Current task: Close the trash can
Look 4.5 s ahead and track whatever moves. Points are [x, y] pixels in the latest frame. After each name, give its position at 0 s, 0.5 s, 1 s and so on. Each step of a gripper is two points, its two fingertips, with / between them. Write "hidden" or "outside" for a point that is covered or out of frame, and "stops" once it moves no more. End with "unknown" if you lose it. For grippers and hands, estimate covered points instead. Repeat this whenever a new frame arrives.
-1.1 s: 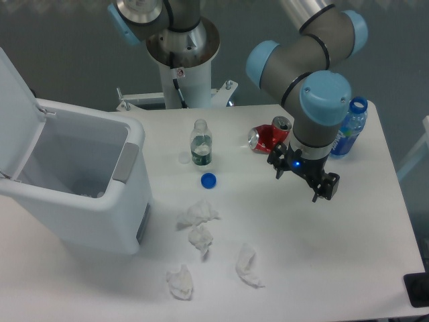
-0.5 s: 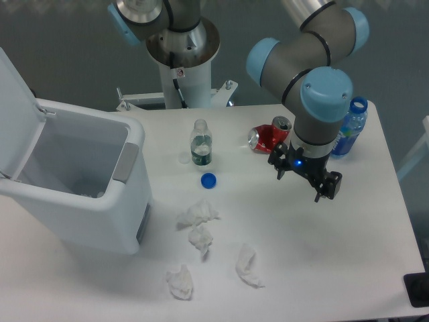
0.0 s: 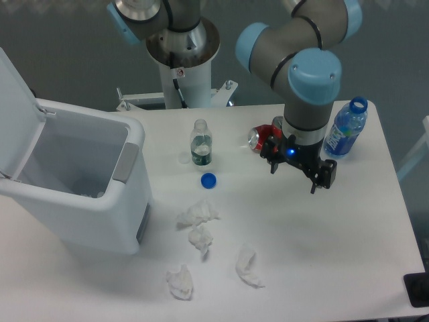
gripper: [313, 192]/[277, 172] [305, 180]/[274, 168] [252, 168]/[251, 168] [181, 138]/[181, 138] [81, 88]/[81, 88] [5, 64]/[5, 64] outside outside outside outside

